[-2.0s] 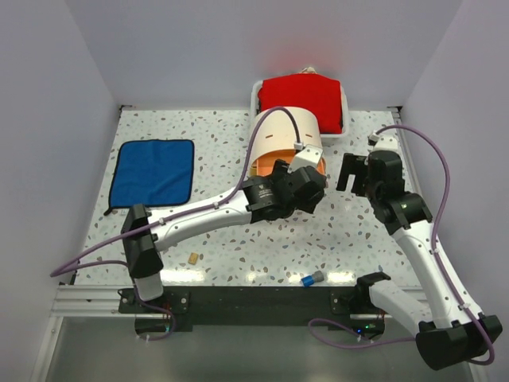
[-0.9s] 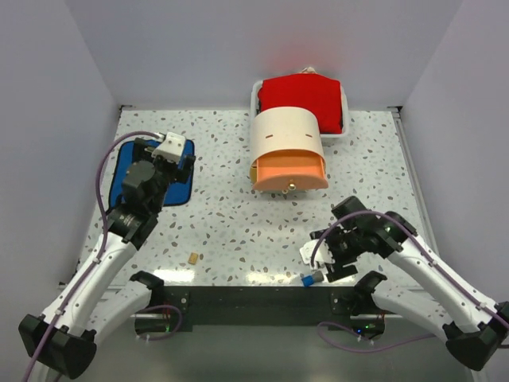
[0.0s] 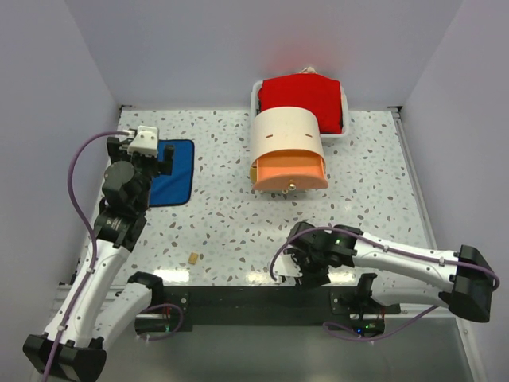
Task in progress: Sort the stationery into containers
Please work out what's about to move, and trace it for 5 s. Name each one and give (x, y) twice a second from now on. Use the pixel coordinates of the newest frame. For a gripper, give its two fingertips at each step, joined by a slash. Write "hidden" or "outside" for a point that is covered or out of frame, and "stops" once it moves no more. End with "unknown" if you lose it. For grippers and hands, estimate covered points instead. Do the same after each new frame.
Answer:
blue and grey cylinder: hidden hidden hidden hidden (274, 162) (273, 151) (267, 159) (265, 166) stops
robot's left gripper: (129, 140)/(164, 145) (131, 145)/(166, 150) (130, 145)/(165, 150) (134, 145)/(168, 151) (151, 152)/(180, 164) (153, 156)/(181, 169) (154, 157)/(182, 171) (154, 159)/(182, 173) (166, 174)/(183, 198) (185, 218)/(183, 243) (193, 233)/(184, 256)
robot's right gripper: (312, 282)/(303, 261) (310, 290)/(301, 271) (308, 288)/(302, 275) (292, 265)/(289, 258) (267, 179)/(269, 170) (267, 154)/(271, 147) (261, 161)/(265, 155) (261, 164)/(268, 153) (273, 144)/(283, 133) (280, 150)/(291, 138) (281, 157)/(296, 140)

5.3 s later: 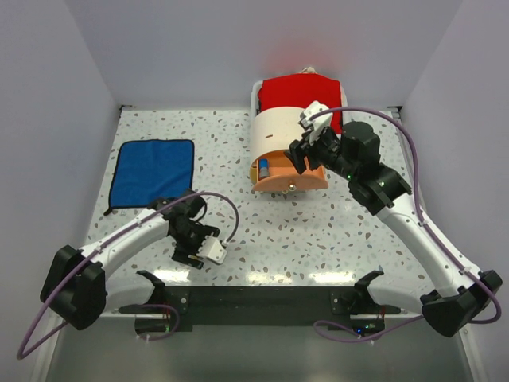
robot's left gripper: (204, 244)/(193, 264) (203, 250)/(196, 268) (202, 250)/(196, 264) (196, 254)/(192, 263) (198, 243)/(195, 250) (237, 171)/(235, 180) (284, 143)/(283, 152) (297, 162)/(296, 170) (299, 146)/(298, 167) (231, 127)/(232, 128) (191, 164)/(191, 164)
robot's right gripper: (285, 151)/(302, 135) (286, 150)/(303, 134) (285, 150)/(303, 134) (285, 149)/(303, 134) (286, 149)/(304, 133) (292, 149)/(310, 133) (316, 146)/(338, 133) (323, 154)/(345, 142) (319, 161)/(341, 147) (307, 185)/(308, 185) (297, 183)/(297, 183)

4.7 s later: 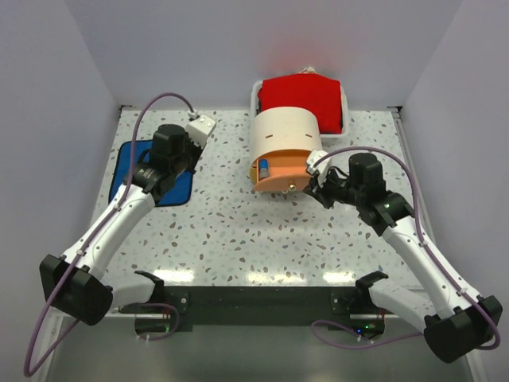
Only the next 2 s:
orange drawer with metal knob: (290, 173) (288, 166) (286, 158) stops
robot's left gripper: (196, 152)/(196, 152) (192, 164)/(192, 164) (192, 168)/(192, 168) (180, 159)/(205, 173) (175, 163)/(201, 175)
robot's right gripper: (304, 189)/(304, 189) (293, 177)/(293, 177) (292, 164)/(294, 162) (308, 180)/(331, 159) (349, 184)/(381, 182)

